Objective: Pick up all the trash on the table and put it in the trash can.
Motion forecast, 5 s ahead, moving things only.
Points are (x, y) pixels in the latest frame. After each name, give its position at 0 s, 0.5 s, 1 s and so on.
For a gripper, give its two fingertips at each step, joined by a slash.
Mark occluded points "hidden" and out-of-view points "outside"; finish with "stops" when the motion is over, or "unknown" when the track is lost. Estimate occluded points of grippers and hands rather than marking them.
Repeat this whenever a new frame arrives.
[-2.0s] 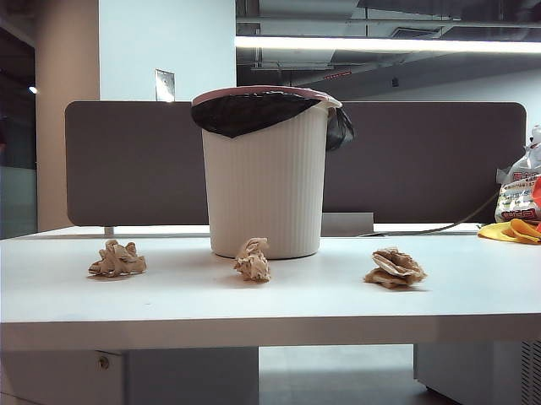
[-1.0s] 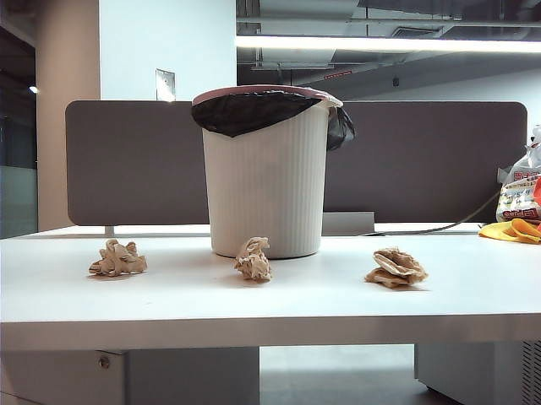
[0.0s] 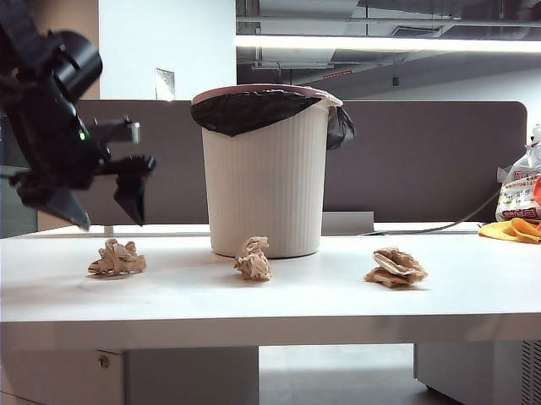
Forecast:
crumpled brown paper: (117, 258) (117, 258) (115, 253) (131, 128) (190, 39) (224, 43) (219, 64) (244, 37) (259, 89) hidden hidden
robot's left gripper: (85, 223)/(143, 221) (97, 258)/(156, 255) (124, 256)/(127, 256) (144, 139)/(148, 139) outside (236, 62)/(242, 60) (222, 35)/(260, 14) (250, 3)/outside (236, 31)/(271, 6) (224, 31)/(263, 1) (232, 61)/(280, 18)

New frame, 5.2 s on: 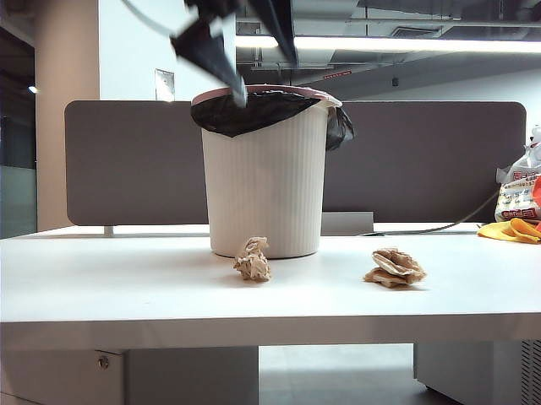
crumpled brown paper: (252, 260) (252, 260) (254, 261) (262, 257) (276, 170) (266, 51) (265, 44) (280, 78) (278, 78) (278, 78) hidden
robot's left gripper: (241, 102)/(293, 73) (233, 229)/(293, 218) (236, 240)/(295, 236) (251, 260)/(268, 259) (266, 176)/(270, 175) outside (247, 59)/(264, 53) (221, 45)/(268, 34) outside (333, 91)/(392, 53) (365, 195)/(436, 170)

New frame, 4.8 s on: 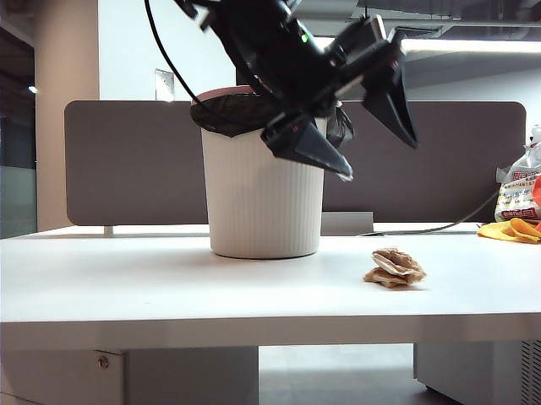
crumpled brown paper: (395, 268) (395, 268) (395, 268) (395, 268) (406, 267) (402, 201) hidden (225, 4) (256, 78) hidden hidden
robot's left gripper: (348, 171)/(415, 142) (372, 235)/(447, 224) (371, 242)/(444, 234) (361, 263)/(433, 260) (388, 268)/(413, 267) (406, 181)/(410, 180) outside outside (242, 58)/(262, 50) (224, 47)/(268, 30) outside

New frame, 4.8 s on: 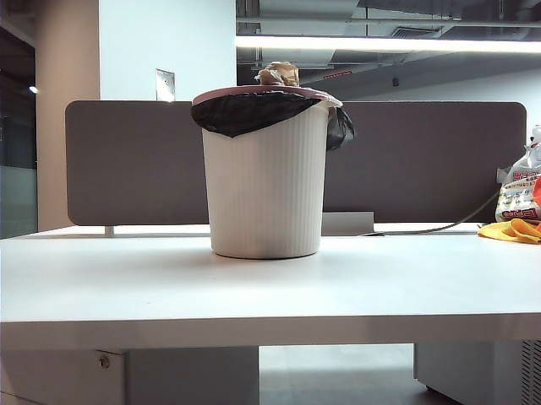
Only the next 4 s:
robot's right gripper: outside outside outside (489, 136)/(489, 136) (501, 208)/(501, 208) (512, 250)/(512, 250) (513, 248)/(513, 248) outside outside

